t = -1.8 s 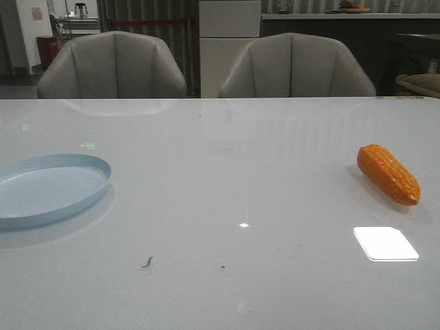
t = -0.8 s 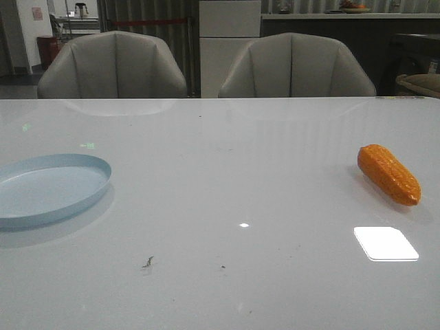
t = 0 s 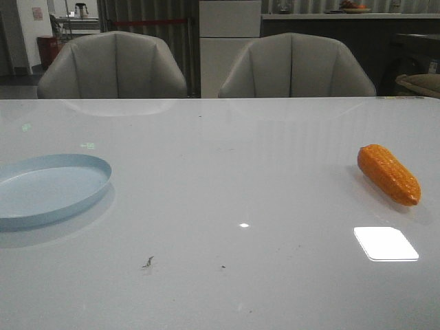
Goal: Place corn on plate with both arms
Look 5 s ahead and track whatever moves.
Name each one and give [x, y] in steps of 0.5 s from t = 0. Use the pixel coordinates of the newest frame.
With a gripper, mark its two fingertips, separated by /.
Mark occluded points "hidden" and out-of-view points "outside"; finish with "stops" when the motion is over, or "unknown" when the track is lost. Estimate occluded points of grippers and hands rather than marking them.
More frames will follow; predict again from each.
light blue plate: [37, 190] [37, 190] [37, 190] [37, 190] [37, 190] [37, 190] [56, 169] [120, 127] [193, 97] [228, 160] [236, 190]
robot's left gripper: outside outside outside outside outside/[8, 189] outside/[6, 192] outside/[7, 173] [69, 90]/[75, 85] [139, 99]/[146, 95] [178, 181]/[185, 178] [167, 179]/[191, 173]

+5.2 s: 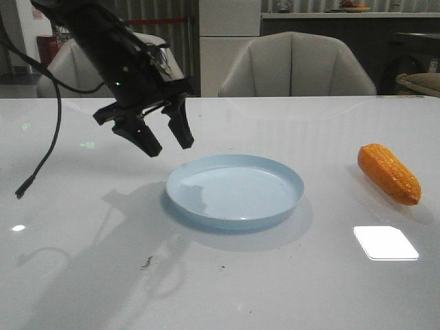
orange corn cob: [389, 175] [389, 175] [389, 175] [389, 175] [396, 175] [340, 125] [238, 138] [233, 156] [227, 174] [226, 178] [226, 178]
robot's left gripper: [163, 154]/[188, 148] outside outside outside outside outside outside outside outside outside outside
robot's right gripper: outside outside [398, 64]/[439, 67] [363, 149]/[399, 150] [362, 182]/[395, 181] [302, 110]/[330, 107] [196, 164]/[225, 154] [195, 183]/[230, 170] outside outside outside

